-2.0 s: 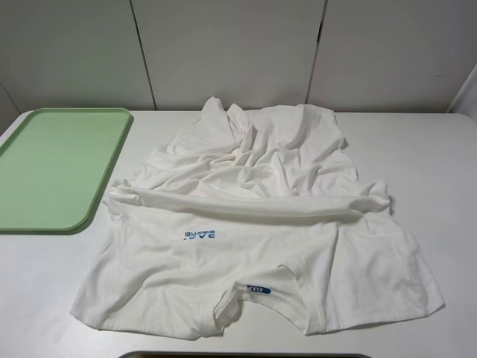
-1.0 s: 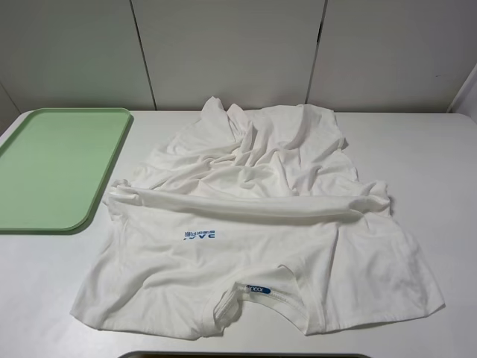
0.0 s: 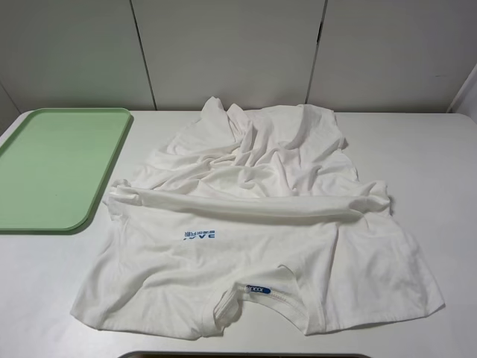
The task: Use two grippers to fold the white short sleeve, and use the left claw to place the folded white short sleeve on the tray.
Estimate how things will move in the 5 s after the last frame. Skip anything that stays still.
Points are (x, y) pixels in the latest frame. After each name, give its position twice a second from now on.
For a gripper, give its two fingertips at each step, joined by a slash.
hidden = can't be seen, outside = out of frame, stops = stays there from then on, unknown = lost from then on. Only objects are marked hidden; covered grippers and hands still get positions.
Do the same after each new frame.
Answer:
left gripper: outside outside outside outside outside (109, 178)/(115, 169) (108, 206)/(115, 181) (102, 204)/(108, 182) (95, 202)/(100, 183) (102, 206)/(105, 187) (113, 212)/(115, 193)
right gripper: outside outside outside outside outside (306, 164)/(301, 157) (309, 186)/(308, 169) (323, 196)/(324, 180) (336, 206)/(339, 191) (339, 217)/(345, 200) (339, 227)/(345, 207)

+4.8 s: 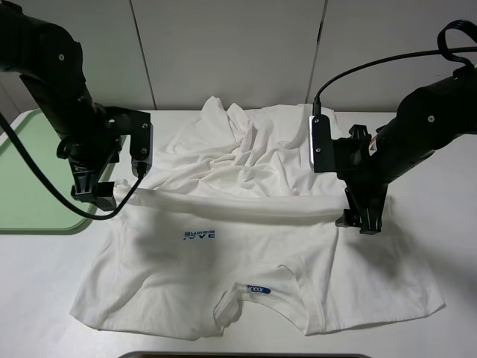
white short-sleeve shirt: (257, 227) (257, 227) (257, 227) (257, 227) (257, 226) (256, 226) (256, 225) (257, 227) (257, 205) (257, 169) (257, 134)
left gripper: (109, 210)/(111, 191) (122, 216)/(123, 196) (134, 222)/(134, 201) (140, 223)/(140, 205) (141, 218)/(142, 206) (142, 213)/(143, 207) (142, 210)/(144, 206) (143, 210)/(144, 206) (132, 178)/(134, 175) (115, 130)/(118, 126) (98, 81)/(101, 77)
right gripper: (340, 225)/(347, 207) (337, 230)/(343, 208) (334, 234)/(339, 208) (333, 235)/(338, 209) (335, 235)/(340, 208) (337, 234)/(341, 208) (338, 227)/(340, 215) (339, 222)/(340, 218) (352, 190)/(352, 186) (372, 142)/(371, 137) (391, 93)/(390, 88)

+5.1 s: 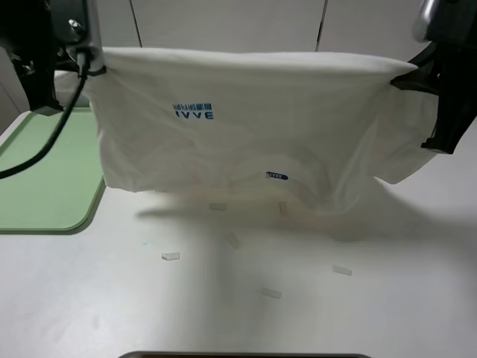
white short-sleeve shirt: (257, 128) (242, 101) (228, 102) (233, 114) (233, 143) (238, 178) (238, 179) (249, 182) (257, 184) (261, 186) (262, 200)
left gripper: (95, 73)/(98, 69) (48, 7)/(51, 2) outside outside outside outside (5, 92)/(7, 87) (79, 98)/(81, 94) (124, 108)/(125, 104) (124, 122)/(125, 118) (120, 159)/(121, 155)
right gripper: (394, 85)/(394, 81) (428, 40)/(426, 34) outside outside outside outside outside outside (363, 87)/(362, 83) (373, 105)/(372, 100) (384, 142)/(382, 137)

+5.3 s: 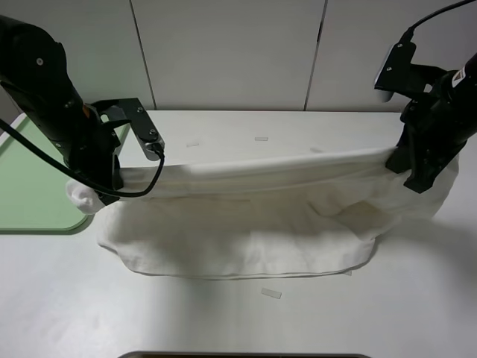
white short-sleeve shirt: (262, 212) (262, 216) (271, 221) (267, 226) stops
left gripper: (116, 187)/(118, 183) (114, 190)/(116, 186) (101, 205)/(107, 183) (111, 217)/(114, 192) (107, 213)/(113, 188) (67, 169)/(63, 131) outside outside outside outside outside
right gripper: (390, 169)/(388, 163) (389, 177)/(387, 173) (401, 186)/(396, 177) (395, 204)/(402, 183) (394, 205)/(402, 183) (391, 201)/(399, 179) (383, 199)/(393, 175) (377, 197)/(389, 172) (372, 194)/(384, 168) (360, 186)/(374, 159) (355, 174)/(367, 143)

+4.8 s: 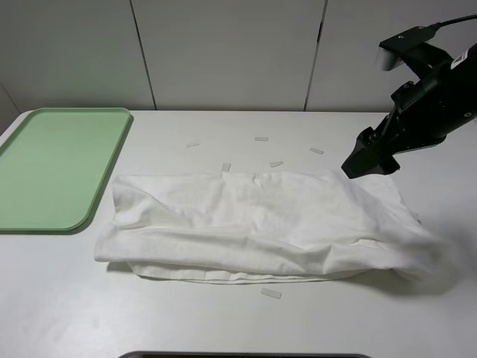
white short-sleeve shirt: (267, 227) (267, 227) (267, 227) (267, 227) (267, 227) (271, 226) (284, 223) (306, 216) (338, 198) (347, 191) (336, 198)
right gripper: (347, 175)/(362, 145) (371, 172)/(379, 140) (376, 187)/(403, 164) (381, 203)/(428, 187) (378, 215)/(423, 203) (380, 219)/(414, 211) (395, 208)/(412, 205) (417, 189)/(422, 189) (446, 152)/(450, 152) (444, 134)/(449, 134) (406, 146)/(411, 146)

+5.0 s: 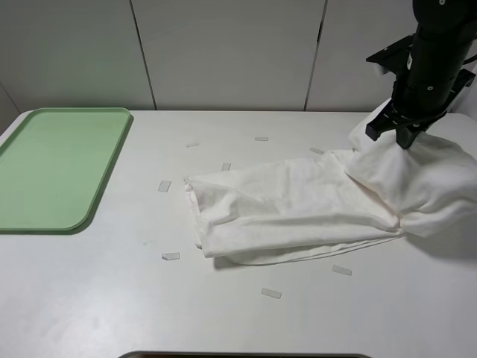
white short-sleeve shirt: (335, 198) (323, 203) (310, 208) (297, 213) (297, 213) (297, 213) (297, 214) stops
right gripper: (403, 147)/(408, 147) (379, 149)/(400, 143) (356, 151)/(393, 139) (332, 154)/(386, 135) (349, 150)/(403, 127) (353, 170)/(403, 148) (360, 185)/(412, 163) (371, 195)/(428, 172) (381, 203)/(440, 179) outside outside

